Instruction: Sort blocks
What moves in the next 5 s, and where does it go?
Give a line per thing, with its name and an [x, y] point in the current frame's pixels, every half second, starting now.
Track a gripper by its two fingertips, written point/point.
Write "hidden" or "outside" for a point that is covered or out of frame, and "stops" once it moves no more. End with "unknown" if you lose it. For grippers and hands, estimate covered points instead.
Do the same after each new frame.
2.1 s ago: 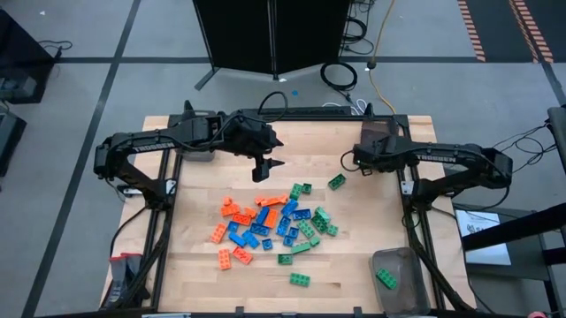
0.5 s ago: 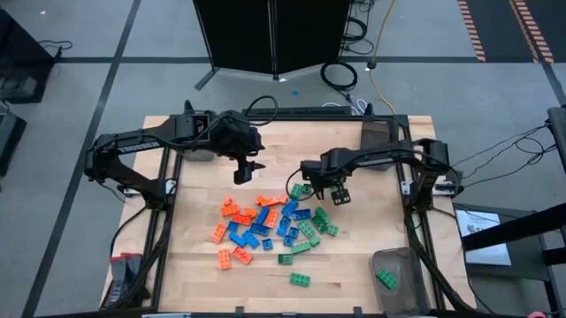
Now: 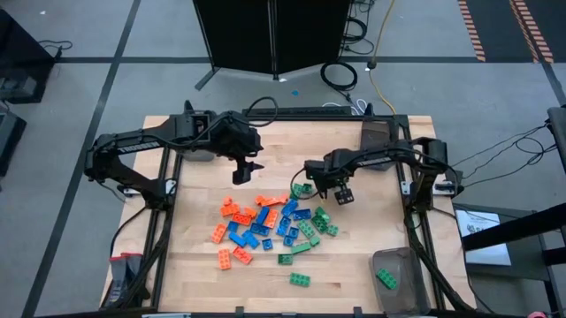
long green brick: [337, 182] hidden hidden [317, 150] [311, 150] [334, 192] hidden hidden hidden hidden hidden
robot's left gripper: [262, 149]/[263, 166] [262, 147]/[263, 164] [264, 145]/[265, 163] [286, 142]/[287, 160] [305, 143]/[305, 162] [301, 146]/[302, 165] [298, 149]/[298, 167] [297, 149]/[298, 167] [285, 152]/[287, 169] [298, 162]/[304, 175] [308, 178]/[309, 193]
robot's right gripper: [342, 192]/[337, 175] [340, 187]/[339, 181] [321, 171]/[322, 164] [314, 156]/[316, 150] [307, 157]/[309, 150] [335, 202]/[336, 195] [391, 263]/[393, 257] [401, 289]/[403, 282] [398, 289]/[407, 268] [394, 288]/[404, 268] [391, 287]/[401, 268]

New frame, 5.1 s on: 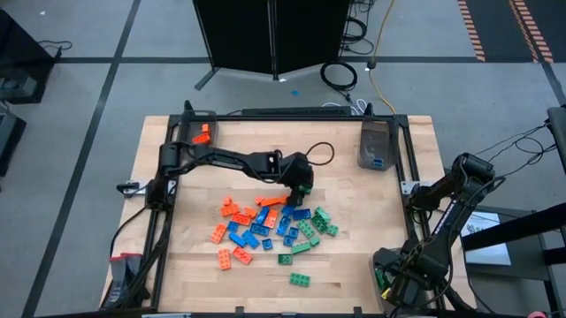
small green brick: [307, 188] [307, 188] hidden hidden [328, 175] [333, 165] [333, 164] [333, 164] [333, 165] [333, 167] [346, 182]
robot's left gripper: [309, 179]/[309, 193] [307, 183]/[306, 197] [310, 183]/[310, 189] [321, 183]/[321, 190] [330, 169]/[329, 178] [335, 157]/[335, 166] [335, 155]/[335, 165] [336, 158]/[335, 167] [336, 159]/[335, 169] [336, 156]/[335, 173] [320, 150]/[318, 177]
robot's right gripper: [391, 287]/[401, 268] [391, 287]/[401, 268] [389, 286]/[400, 268] [361, 251]/[373, 235] [353, 190]/[367, 176] [354, 163]/[363, 157] [337, 164]/[348, 159] [331, 165]/[342, 160] [329, 166]/[333, 164] [329, 167]/[332, 165] [341, 174]/[345, 172]

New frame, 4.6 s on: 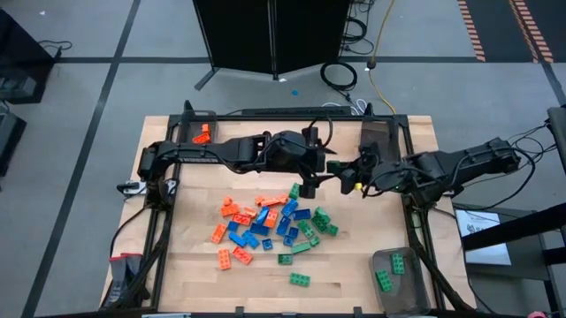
small green brick: [333, 167] [349, 185] [377, 244] hidden hidden hidden hidden hidden hidden hidden [396, 299]
long green brick: [323, 214] [323, 214] [323, 214] [323, 214] [323, 214] [323, 214] [323, 214] [324, 214] [326, 208] [332, 184] [337, 160]
robot's left gripper: [336, 151]/[335, 174] [315, 153]/[312, 179] [312, 156]/[308, 182] [313, 159]/[309, 185] [316, 170]/[311, 194] [328, 203]/[316, 222] [330, 201]/[323, 213] [329, 208]/[324, 215] [328, 209]/[325, 214] [332, 200]/[329, 204] [341, 163]/[339, 169]
robot's right gripper: [329, 166]/[332, 165] [347, 188]/[351, 186] [398, 269]/[402, 267] [402, 298]/[409, 292] [399, 302]/[412, 290] [399, 302]/[412, 291] [395, 306]/[407, 295] [395, 306]/[407, 295] [394, 308]/[407, 298] [374, 291]/[384, 281] [357, 225]/[365, 213]

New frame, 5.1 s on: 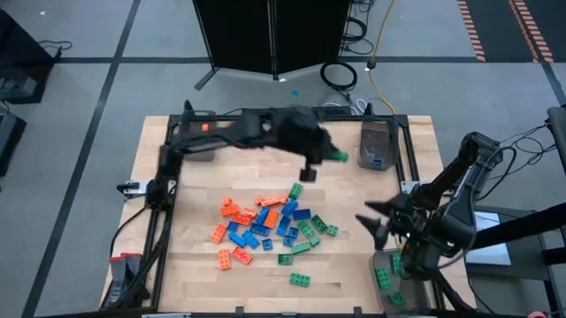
long green brick: [338, 155] [332, 134] [332, 125] [337, 125] [341, 126] [343, 128] [343, 130] [349, 134] [368, 171] [381, 238] hidden
robot's left gripper: [338, 149]/[337, 155] [321, 114]/[321, 121] [331, 116]/[330, 124] [337, 121]/[336, 130] [337, 119]/[335, 128] [339, 122]/[338, 130] [339, 125]/[337, 134] [343, 128]/[335, 156] [275, 126]/[275, 151] [260, 159]/[259, 178] [281, 167]/[283, 183]
robot's right gripper: [356, 212]/[365, 200] [355, 160]/[371, 148] [350, 157]/[365, 138] [350, 151]/[363, 126] [341, 148]/[353, 123] [334, 142]/[343, 123] [336, 137]/[339, 130] [335, 136]/[339, 129] [363, 179]/[365, 174] [391, 262]/[394, 258] [415, 284]/[419, 280]

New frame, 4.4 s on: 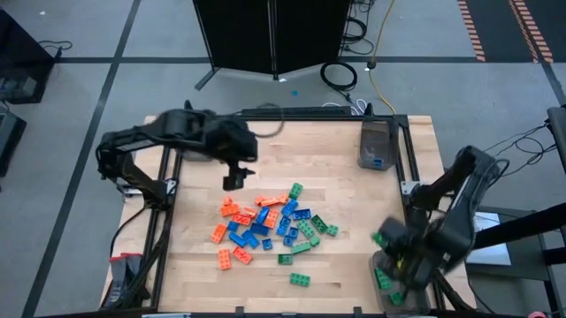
long green brick: [381, 238] hidden hidden hidden hidden hidden hidden hidden hidden hidden [403, 284]
green brick: [295, 192] [295, 192] [295, 192] [295, 192] [295, 192] [295, 192] [295, 192] hidden hidden [314, 178] [313, 164]
robot's left gripper: [256, 153]/[256, 173] [283, 169]/[283, 186] [277, 154]/[283, 169] [279, 164]/[286, 175] [297, 173]/[298, 189] [295, 178]/[304, 189] [290, 183]/[301, 193] [289, 189]/[300, 198] [290, 195]/[294, 200] [306, 183]/[309, 189] [308, 164]/[310, 171]
robot's right gripper: [387, 249]/[390, 245] [411, 280]/[415, 276] [407, 289]/[413, 283] [399, 287]/[405, 280] [396, 283]/[402, 277] [394, 282]/[400, 275] [392, 279]/[398, 273] [392, 279]/[398, 272] [392, 279]/[399, 273] [361, 239]/[368, 233] [343, 187]/[354, 177]

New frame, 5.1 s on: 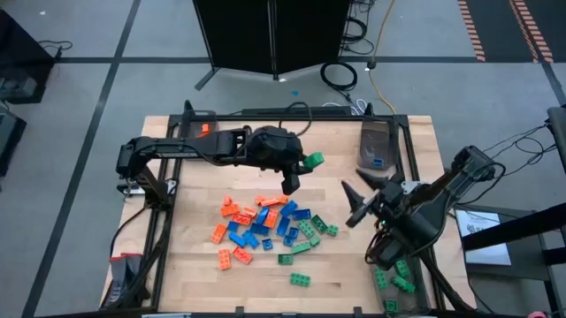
green brick: [313, 161] [318, 149] [324, 137] [328, 127] [328, 125] [327, 124] [328, 134] [328, 134] [328, 133] [328, 132] [339, 150]
robot's left gripper: [310, 161]/[312, 169] [324, 141]/[327, 151] [328, 136]/[331, 146] [326, 122]/[330, 133] [328, 123]/[332, 134] [327, 121]/[331, 132] [327, 126]/[332, 138] [327, 127]/[331, 139] [328, 129]/[332, 141] [328, 130]/[332, 142] [327, 128]/[334, 152]
robot's right gripper: [344, 179]/[357, 168] [350, 149]/[369, 136] [323, 146]/[343, 132] [338, 147]/[361, 132] [324, 147]/[343, 130] [316, 141]/[335, 119] [316, 137]/[334, 115] [325, 142]/[339, 118] [324, 139]/[335, 121] [327, 135]/[329, 131] [328, 135]/[330, 131]

